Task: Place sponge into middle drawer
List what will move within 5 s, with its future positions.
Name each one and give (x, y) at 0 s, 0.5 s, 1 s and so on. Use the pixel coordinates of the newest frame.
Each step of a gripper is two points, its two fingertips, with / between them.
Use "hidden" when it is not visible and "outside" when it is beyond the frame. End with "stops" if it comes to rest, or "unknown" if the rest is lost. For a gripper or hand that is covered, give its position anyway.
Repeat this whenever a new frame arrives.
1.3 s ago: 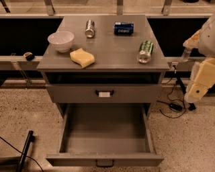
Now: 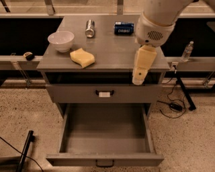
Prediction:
yellow sponge: (82, 58) (82, 58) (82, 58) (82, 58) (82, 58) (82, 58) (82, 58) (81, 58) (79, 58) (80, 63) (86, 76)
robot gripper: (137, 83)/(138, 41) (126, 80)/(128, 40) (115, 77)/(118, 38) (104, 74)/(109, 38) (94, 70)/(100, 38) (88, 70)/(94, 40) (83, 70)/(91, 43) (83, 68)/(88, 51) (83, 68)/(87, 55) (86, 72)/(88, 60) (93, 85)/(93, 72)

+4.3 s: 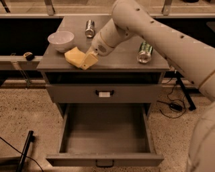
yellow sponge: (78, 58) (84, 72) (90, 86) (94, 95) (104, 101) (113, 112) (116, 116) (114, 121) (112, 128) (110, 132) (108, 134)
robot gripper: (83, 68)/(86, 56) (91, 81)/(92, 68) (98, 94)/(97, 80) (104, 102)/(101, 88) (113, 110)/(109, 94) (121, 120)/(118, 106) (123, 125)/(119, 111) (122, 129)/(118, 116) (119, 136)/(116, 123) (117, 140)/(114, 127) (114, 142)/(113, 129)

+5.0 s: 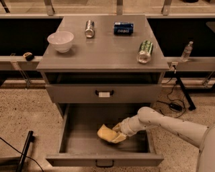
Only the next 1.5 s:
robot gripper: (114, 142)/(113, 129) (113, 142)/(113, 126) (114, 146)/(113, 122) (115, 149)/(114, 119)

